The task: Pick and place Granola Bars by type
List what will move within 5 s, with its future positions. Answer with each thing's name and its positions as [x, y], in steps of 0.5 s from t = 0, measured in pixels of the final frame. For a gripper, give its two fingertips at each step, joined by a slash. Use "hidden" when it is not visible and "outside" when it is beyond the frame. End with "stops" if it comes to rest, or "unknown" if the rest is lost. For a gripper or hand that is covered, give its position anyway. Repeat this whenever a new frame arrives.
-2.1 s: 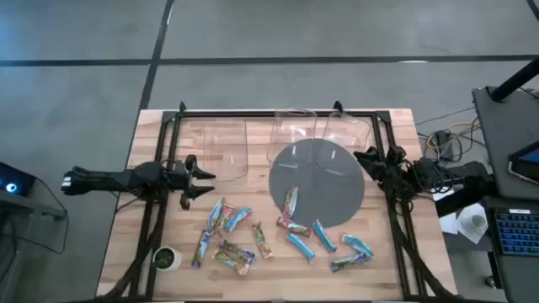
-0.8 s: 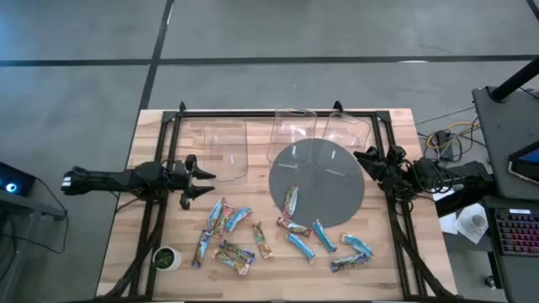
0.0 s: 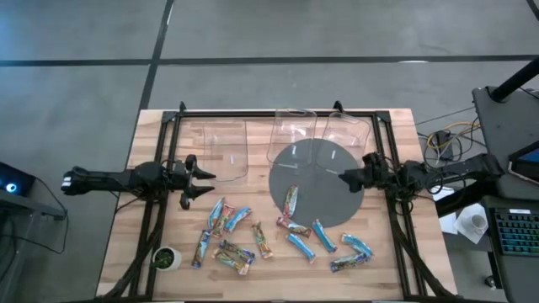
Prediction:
light blue granola bar: [357, 245] [357, 245] [357, 245] [357, 245] [357, 245] [357, 244] [358, 242] hidden hidden [350, 201] [352, 145]
robot's right gripper: [343, 173]/[338, 177] [346, 219]/[351, 217] [360, 240]/[365, 232] [353, 246]/[358, 235] [355, 248]/[361, 235] [343, 227]/[345, 226] [356, 231]/[359, 228] [361, 248]/[365, 235] [362, 239]/[364, 236] [338, 195]/[339, 194] [348, 147]/[353, 149]

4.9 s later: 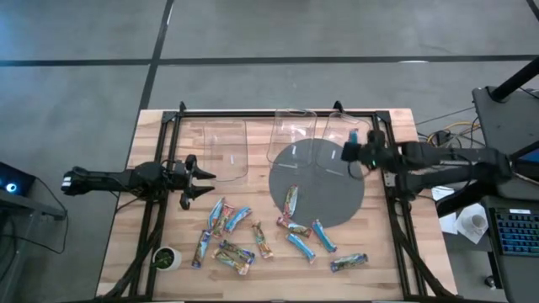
dark blue granola bar: [349, 262] [349, 262] [349, 262] [348, 261] [346, 260] [344, 242] [316, 155] [296, 138] [291, 139] stops
robot's left gripper: [216, 179]/[215, 188] [216, 179]/[215, 188] [216, 179]/[215, 188] [216, 179]/[215, 188] [216, 179]/[215, 188] [216, 179]/[215, 188] [216, 179]/[215, 188] [216, 179]/[215, 188] [216, 179]/[215, 188] [216, 179]/[215, 188] [213, 170]/[211, 174]
robot's right gripper: [347, 149]/[351, 150] [328, 159]/[336, 155] [350, 237]/[354, 227] [353, 261]/[352, 249] [349, 268]/[349, 254] [347, 242]/[347, 241] [311, 151]/[312, 151] [288, 137]/[295, 138] [321, 193]/[326, 183] [328, 229]/[333, 217] [326, 231]/[332, 220]

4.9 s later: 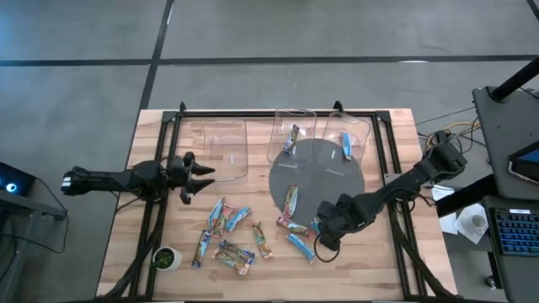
robot's left gripper: [215, 172]/[214, 179] [212, 168]/[207, 167] [210, 172]/[209, 172] [215, 205]/[220, 209] [224, 219]/[232, 223] [219, 225]/[228, 226] [214, 219]/[223, 221] [219, 218]/[228, 220] [219, 217]/[228, 219] [220, 219]/[223, 220] [226, 209]/[226, 209]
robot's right gripper: [326, 231]/[332, 220] [326, 231]/[332, 220] [326, 231]/[332, 220] [319, 212]/[327, 205] [320, 195]/[327, 185] [322, 191]/[328, 181] stops

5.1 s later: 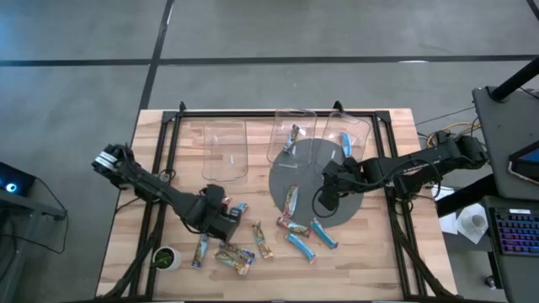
red granola bar: [221, 214] [221, 218] [227, 216] [228, 213] [230, 210] [230, 165] [235, 162] [238, 165] stops
robot's left gripper: [222, 209]/[222, 209] [214, 214]/[219, 215] [223, 215]/[229, 217] [224, 215]/[230, 216] [234, 214]/[234, 214] [232, 162]/[232, 162] [225, 151]/[231, 152] [243, 200]/[250, 203] [240, 226]/[247, 229] [241, 221]/[248, 223] [242, 218]/[244, 219]

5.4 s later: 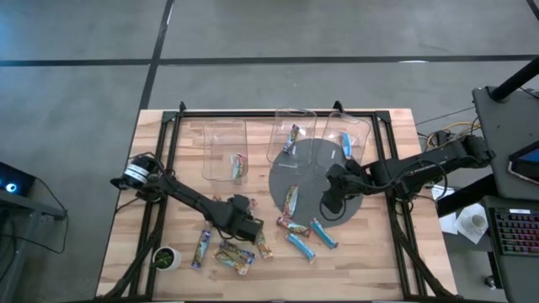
blue and red granola bar: [247, 214] [247, 214] [247, 213] [247, 214] [236, 181] [227, 156] [227, 161] [227, 167] stops
robot's left gripper: [240, 219]/[247, 221] [242, 220]/[249, 223] [247, 222]/[255, 224] [248, 221]/[251, 222] [252, 213]/[253, 213] [233, 160]/[234, 161] [222, 160]/[228, 162] [226, 156]/[232, 161] stops
robot's right gripper: [325, 192]/[331, 183] [326, 192]/[332, 183] [326, 192]/[332, 183] [326, 192]/[332, 183] [326, 193]/[332, 183] [324, 194]/[329, 184] [321, 192]/[328, 184] [318, 203]/[324, 196] [324, 221]/[331, 216] [324, 238]/[333, 233] [324, 246]/[332, 239]

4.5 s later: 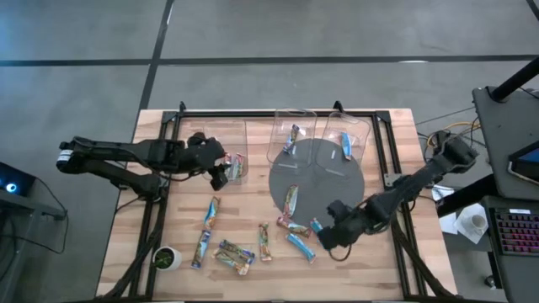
light blue granola bar: [323, 233] [323, 233] [323, 233] [323, 233] [323, 234] [320, 228] [316, 221] [308, 210] [294, 193] [283, 180] [283, 180]
robot's left gripper: [225, 155]/[230, 163] [225, 155]/[230, 162] [227, 153]/[232, 161] [228, 154]/[233, 161] [228, 153]/[232, 161] [227, 153]/[232, 160] [227, 153]/[232, 160] [249, 159]/[251, 164] [267, 167]/[267, 172] [276, 174]/[275, 179] [279, 176]/[278, 179]
robot's right gripper: [324, 238]/[333, 233] [324, 246]/[332, 239] [324, 244]/[331, 235] [324, 244]/[331, 235] [323, 242]/[329, 233] [323, 240]/[329, 231] [326, 236]/[327, 235] [303, 210]/[304, 209] [291, 191]/[291, 190] [288, 187]/[289, 186] [288, 186]/[289, 185]

